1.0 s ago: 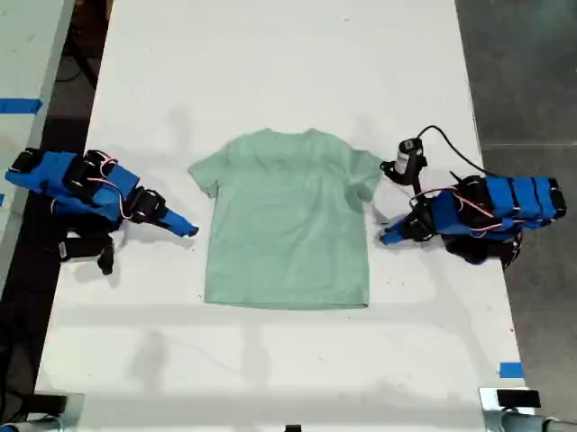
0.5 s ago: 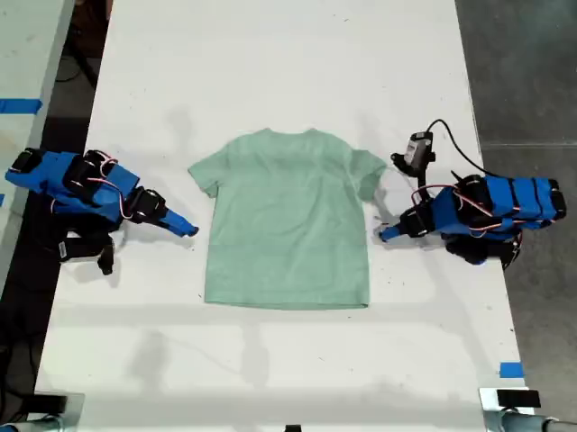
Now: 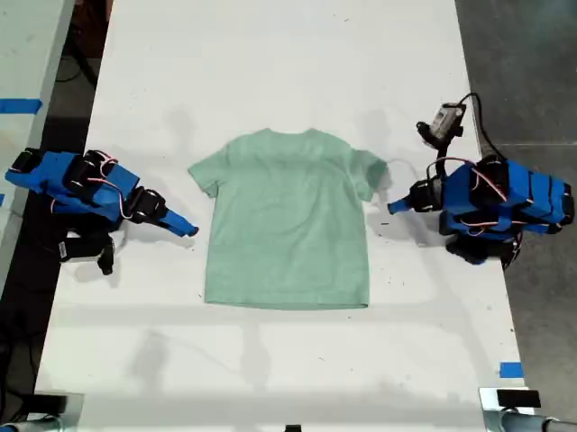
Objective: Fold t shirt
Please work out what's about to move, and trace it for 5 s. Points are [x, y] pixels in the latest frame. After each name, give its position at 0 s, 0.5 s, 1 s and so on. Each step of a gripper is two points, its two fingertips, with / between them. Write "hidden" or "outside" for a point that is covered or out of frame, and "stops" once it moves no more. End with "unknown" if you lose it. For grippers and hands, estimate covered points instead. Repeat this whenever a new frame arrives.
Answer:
robot's right gripper: [391, 209]/[393, 209] [396, 153]/[408, 154] [383, 165]/[392, 165] [369, 148]/[371, 149] [308, 188]/[309, 187] [299, 211]/[309, 206] [370, 168]/[372, 167] [383, 229]/[384, 229] [384, 225]/[388, 224] stops

